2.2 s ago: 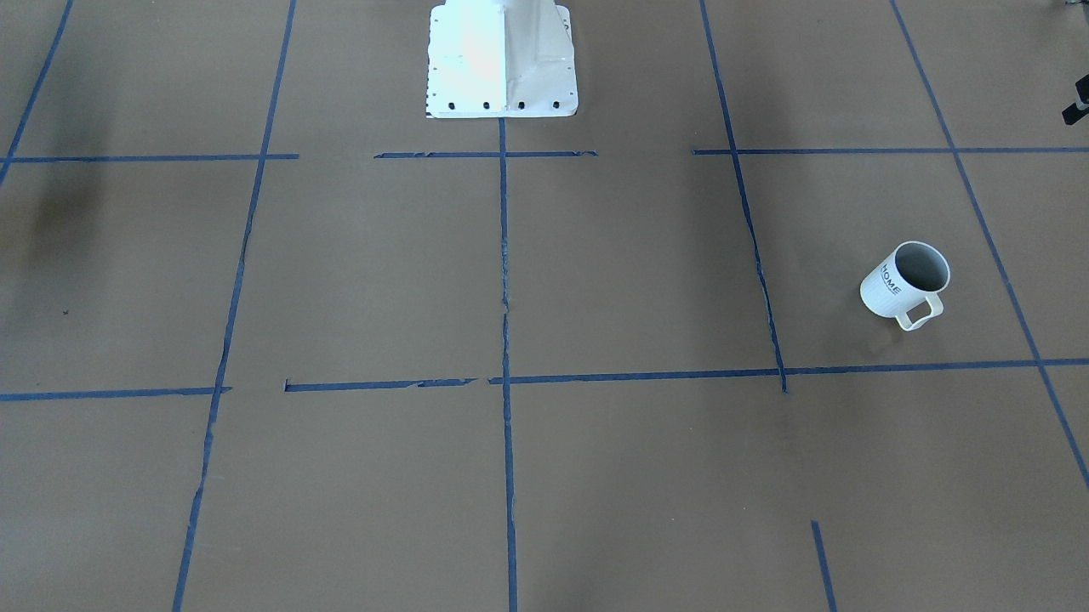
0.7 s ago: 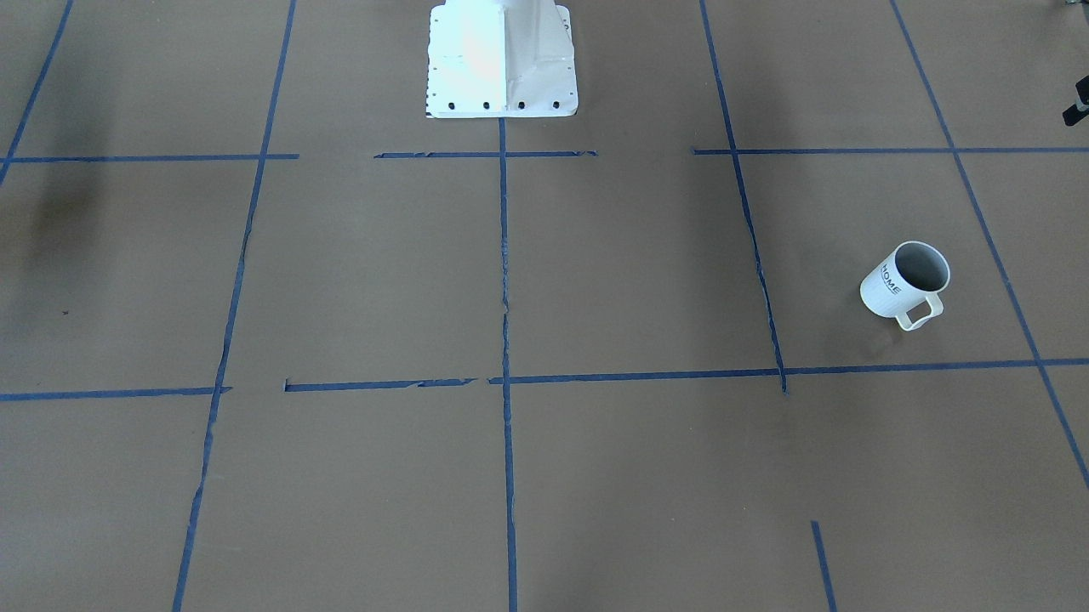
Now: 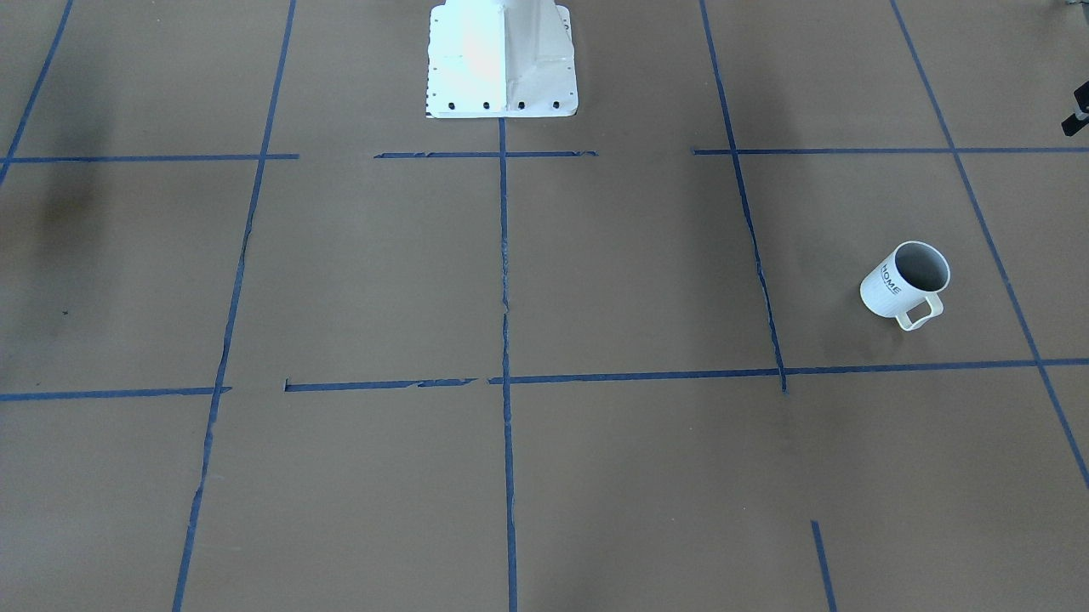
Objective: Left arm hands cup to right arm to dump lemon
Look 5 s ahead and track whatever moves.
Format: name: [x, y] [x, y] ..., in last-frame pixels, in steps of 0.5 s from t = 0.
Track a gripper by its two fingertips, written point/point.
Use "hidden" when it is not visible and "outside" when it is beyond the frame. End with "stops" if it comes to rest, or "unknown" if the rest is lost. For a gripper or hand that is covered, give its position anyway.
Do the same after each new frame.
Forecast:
white mug: [905, 284] [905, 284] [905, 284] [897, 289] [888, 294] [839, 291] [731, 275] [644, 252] [567, 224] [496, 197] [483, 181]
yellow lemon: hidden hidden hidden hidden hidden hidden [698, 274] [645, 255] [567, 227] [496, 201] [484, 183]
robot's left gripper: outside/[1067, 131] [1079, 189]/[1020, 185] [1008, 246]/[953, 242] [961, 262]/[909, 262] [939, 267]/[912, 271] [901, 295]/[899, 296] [800, 275]/[797, 275] [652, 227]/[649, 228] [555, 192]/[551, 193] [529, 183]/[525, 183] [515, 164]/[511, 164]
robot's right gripper: outside outside outside outside outside [103, 219]/[25, 249] [315, 225]/[232, 246] [445, 175]/[369, 193] [496, 136]/[427, 163] stops

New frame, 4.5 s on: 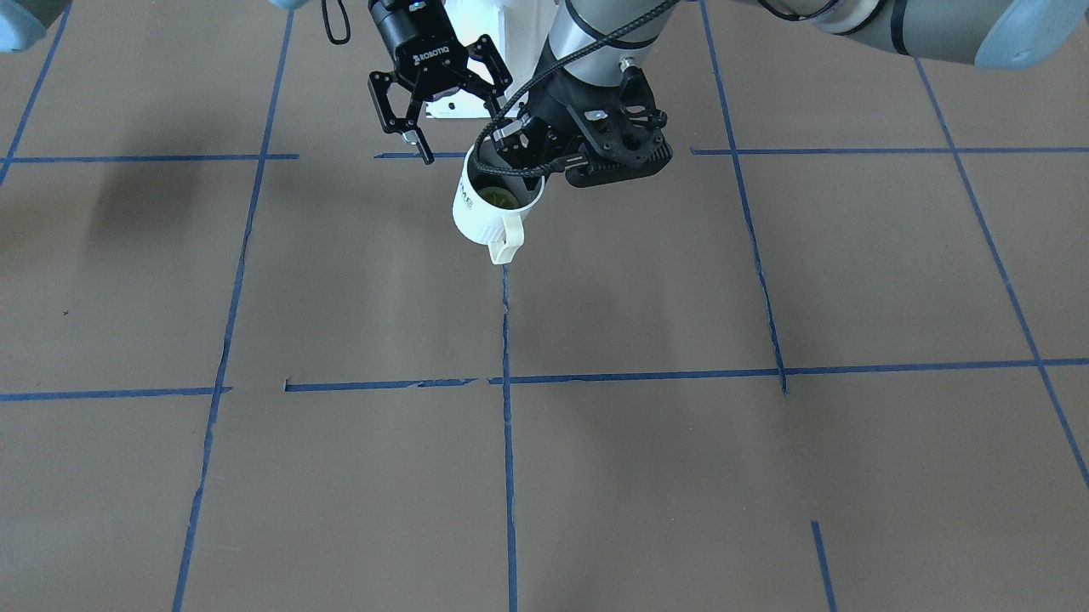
white mug: [497, 199] [484, 183] [471, 167] [468, 151] [465, 141] [462, 134] [373, 148] [272, 163] [161, 176] [2, 207] hidden
yellow lemon: [497, 202] [485, 185] [473, 167] [468, 153] [465, 144] [462, 140] [377, 158] [281, 173] [216, 177] hidden hidden
robot's left gripper: [531, 185]/[528, 186] [515, 164]/[512, 165] [509, 154]/[506, 155] [505, 144]/[502, 144] [500, 127]/[497, 128] [528, 120]/[481, 118] [601, 140]/[523, 136] [626, 145]/[551, 142] [629, 146]/[555, 144] [628, 143]/[555, 142] [625, 137]/[552, 135]
robot's right gripper: [502, 134]/[434, 161] [503, 138]/[435, 165] [500, 143]/[431, 168] [499, 143]/[431, 169] [498, 146]/[436, 169] [497, 143]/[436, 166] [435, 164]/[367, 183] [303, 185]/[229, 200] [168, 191]/[95, 210] outside outside

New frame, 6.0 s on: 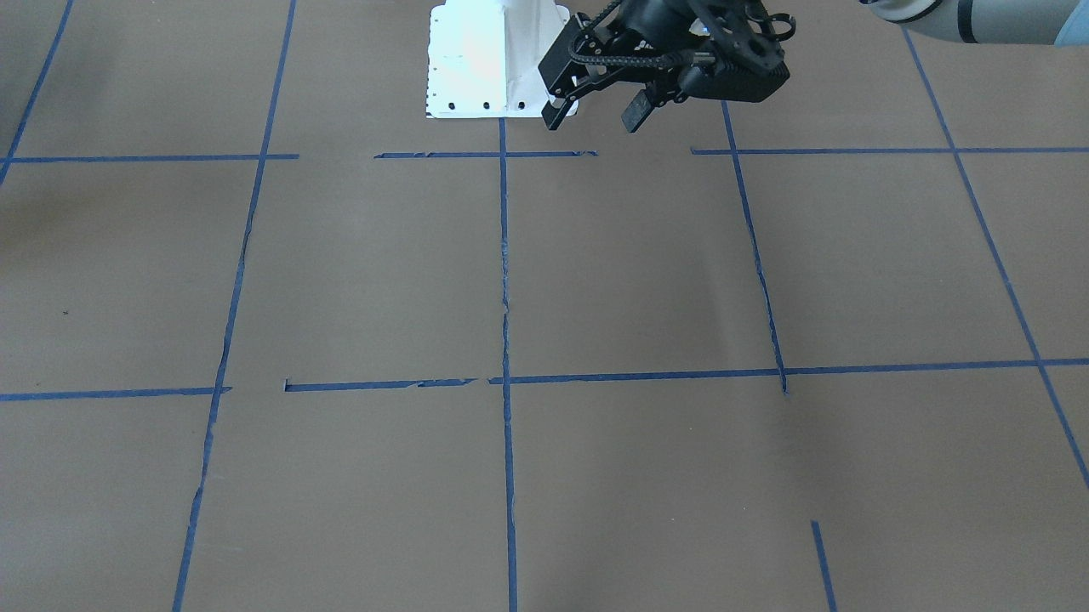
white mug: hidden hidden hidden hidden hidden hidden hidden hidden hidden [343, 217] [389, 199]
robot's left gripper: [626, 127]/[553, 124] [625, 122]/[552, 117] [626, 122]/[552, 117] [626, 122]/[552, 117] [628, 124]/[555, 120] [629, 128]/[556, 125] [627, 135]/[554, 134] [603, 162]/[526, 165] [565, 183]/[482, 190] [540, 187]/[452, 198] [515, 158]/[428, 171]
robot's right gripper: outside outside outside outside outside outside outside [82, 262]/[63, 287] [309, 262]/[241, 286] [425, 223]/[348, 236] [441, 214]/[363, 222]

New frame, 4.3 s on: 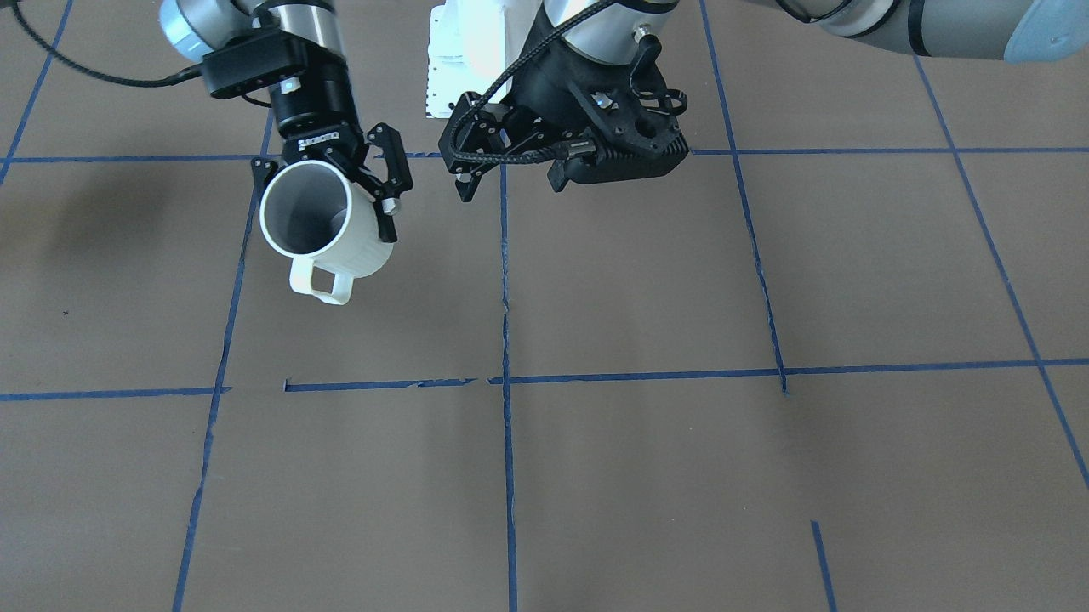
white mug: [325, 224] [371, 206] [407, 190] [415, 183] [421, 179] [425, 178] [448, 175] [580, 171] [735, 175] [819, 204] [869, 224]
robot's left gripper: [547, 190]/[461, 199] [528, 169]/[439, 182] [499, 148]/[416, 159] [494, 150]/[417, 161] [480, 155]/[431, 162] [464, 159]/[460, 160] [481, 152]/[477, 153] [622, 147]/[619, 147] [775, 155]/[772, 155] [863, 179]/[861, 179] [911, 222]/[908, 222]
robot's right gripper: [403, 234]/[328, 250] [438, 213]/[360, 222] [445, 214]/[369, 222] [453, 202]/[377, 210] [462, 196]/[385, 204] [467, 193]/[384, 201] [460, 191]/[385, 197] [426, 206]/[355, 217] [317, 223]/[240, 241] [184, 231]/[99, 251] [71, 217]/outside

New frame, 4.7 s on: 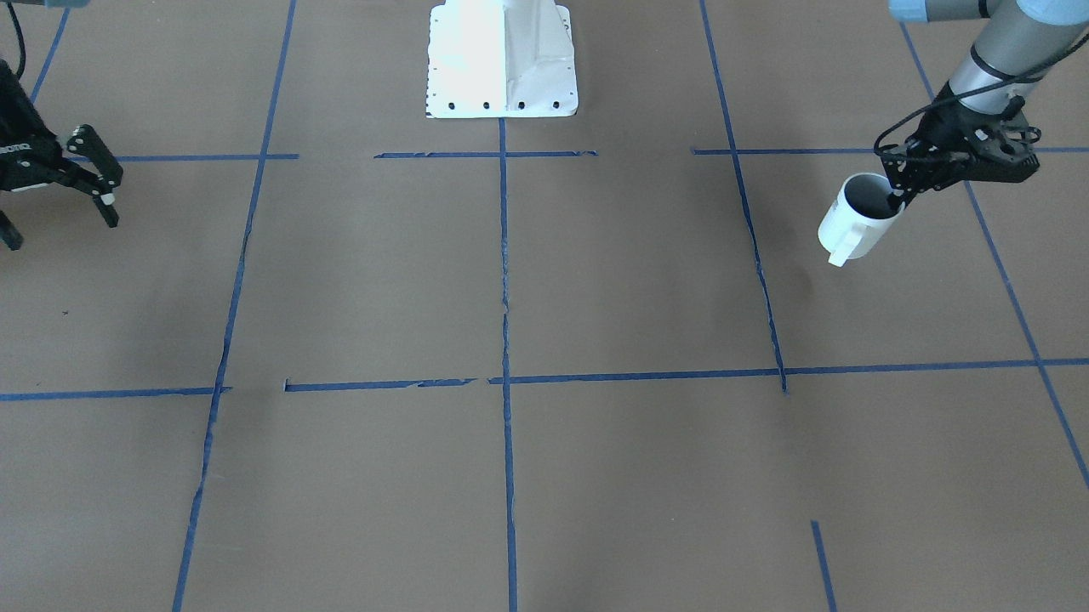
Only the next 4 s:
white mug: [859, 218] [878, 231] [887, 236] stops
robot's left gripper: [890, 203]/[887, 203] [917, 227]/[913, 227] [984, 224]/[949, 225] outside/[1043, 187] outside outside outside outside outside
robot's right gripper: [119, 226]/[31, 247] [54, 213]/outside [4, 193]/outside outside outside outside outside stops

